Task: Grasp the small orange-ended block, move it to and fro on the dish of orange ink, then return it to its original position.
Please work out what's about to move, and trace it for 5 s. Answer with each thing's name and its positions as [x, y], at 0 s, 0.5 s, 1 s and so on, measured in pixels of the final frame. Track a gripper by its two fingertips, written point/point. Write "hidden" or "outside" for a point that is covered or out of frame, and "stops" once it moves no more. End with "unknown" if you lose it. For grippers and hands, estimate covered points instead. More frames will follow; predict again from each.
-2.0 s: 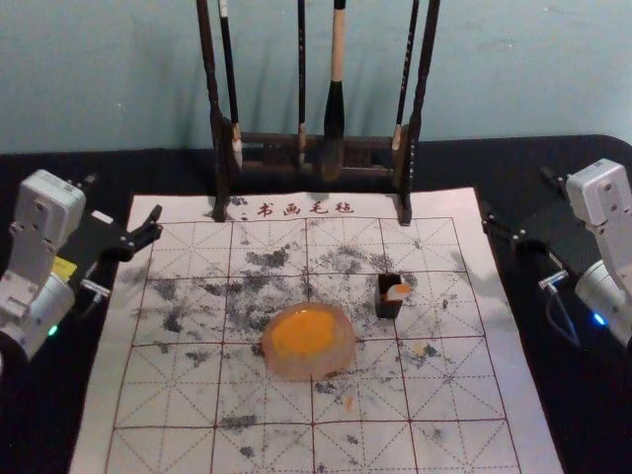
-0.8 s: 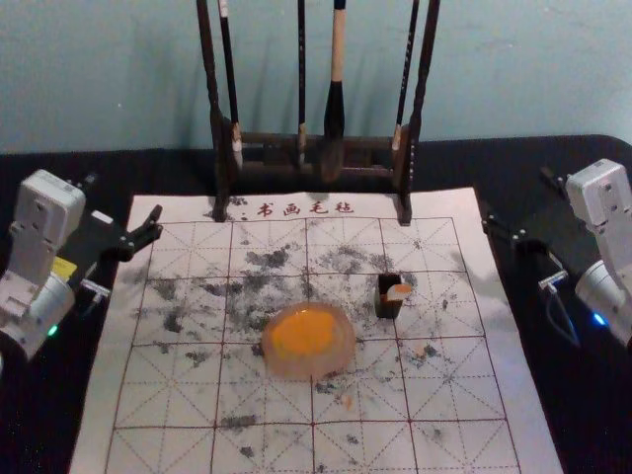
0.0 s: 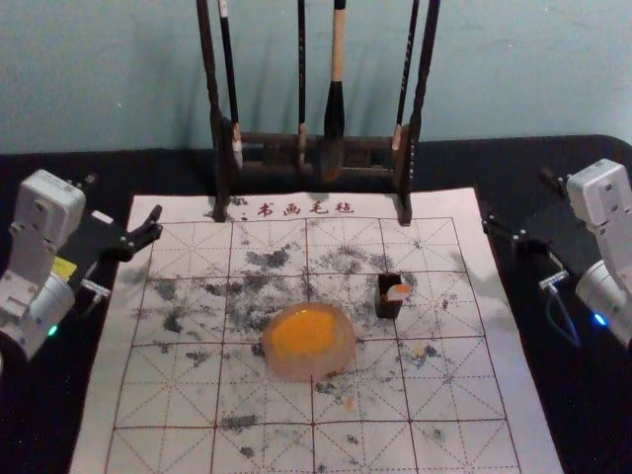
orange ink stick: [393, 296] [393, 296] [393, 296] [393, 296] [393, 296] [393, 296] [393, 296] [394, 293] [395, 291] [399, 280] [407, 257]
robot's right gripper: [486, 201]/[543, 169] [461, 230]/[511, 187] [434, 296]/[462, 236] [404, 317]/[418, 252] [387, 317]/[396, 254] [383, 311]/[393, 249] [383, 306]/[392, 253] [385, 292]/[389, 267] [389, 284]/[391, 275] [391, 272]/[393, 263] [401, 246]/[403, 236]

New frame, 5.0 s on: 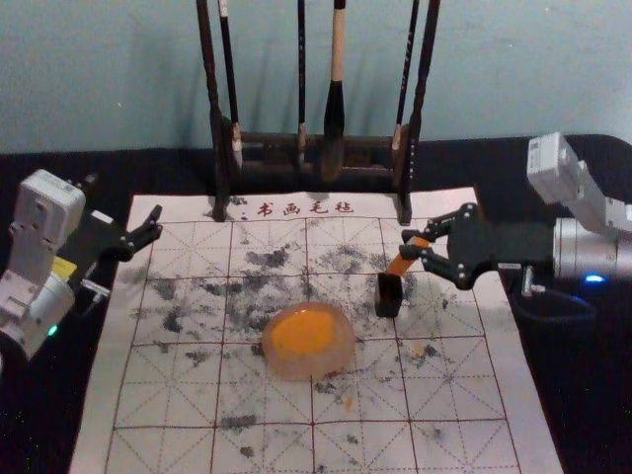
orange ink stick: [407, 257] [364, 247] [324, 285] [313, 300] [311, 305] [315, 306] [324, 310] [330, 321] [324, 333] [304, 333] [291, 318]
robot's right gripper: [401, 246]/[403, 236] [360, 234]/[361, 224] [315, 274]/[315, 264] [303, 292]/[301, 282] [301, 295]/[299, 286] [304, 299]/[302, 290] [312, 301]/[311, 291] [322, 314]/[320, 304] [315, 327]/[312, 317] [293, 327]/[291, 316] [279, 310]/[278, 300]

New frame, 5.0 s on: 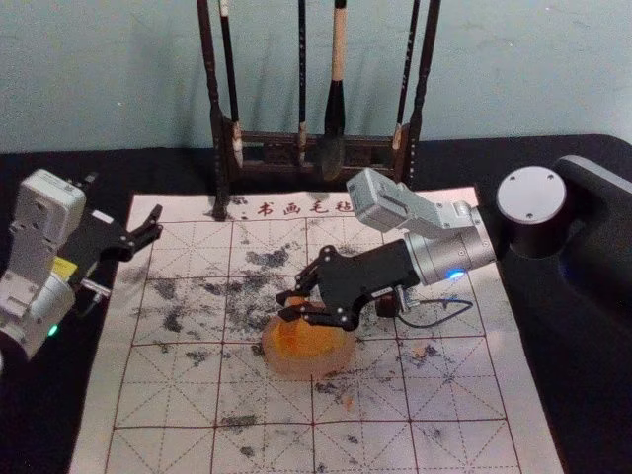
orange ink stick: [291, 318] [299, 304] [312, 306] [324, 318] [321, 333] [305, 335] [296, 329] [300, 319] [308, 314] [318, 316] [319, 323]
robot's right gripper: [279, 310]/[278, 300] [284, 293]/[282, 283] [301, 292]/[299, 283] [314, 309]/[312, 299] [312, 328]/[310, 318] [294, 328]/[292, 318] [283, 320]/[282, 310] [287, 308]/[285, 299] [298, 304]/[297, 294] [307, 306]/[306, 296] [314, 319]/[312, 308]

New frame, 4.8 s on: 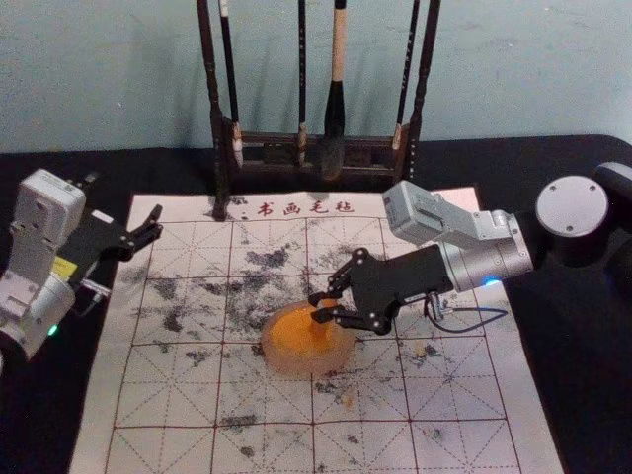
orange ink stick: [323, 320] [314, 327] [305, 334] [296, 334] [293, 323] [299, 316] [309, 312] [309, 309] [341, 295] [372, 280] [404, 266]
robot's right gripper: [312, 312]/[310, 302] [311, 329]/[309, 318] [297, 335]/[295, 325] [285, 327]/[283, 317] [281, 315]/[279, 305] [288, 307]/[287, 297] [299, 304]/[298, 294] [299, 300]/[298, 290] [313, 272]/[312, 261] [359, 258]/[358, 247] [395, 258]/[395, 248]

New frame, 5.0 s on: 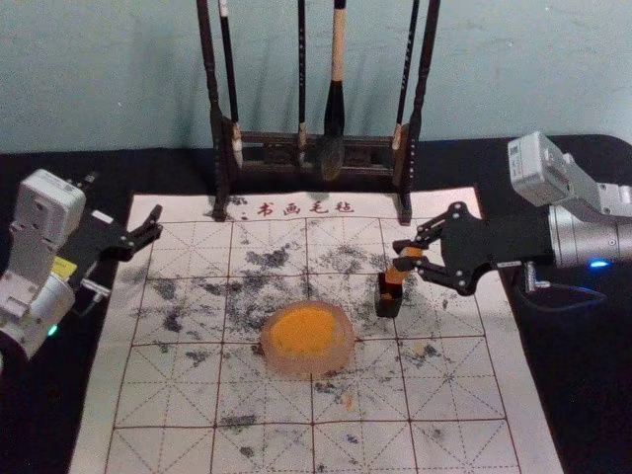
orange ink stick: [404, 266] [405, 272] [400, 272] [397, 278] [395, 284] [393, 290] [391, 295] stops
robot's right gripper: [395, 258]/[395, 248] [395, 264]/[395, 254] [390, 263]/[390, 253] [388, 273]/[388, 263] [383, 282]/[383, 272] [382, 281]/[382, 271] [379, 292]/[380, 261] [380, 306]/[381, 247] [379, 231]/[406, 173] [434, 200]/[487, 168] [436, 228]/[489, 206]

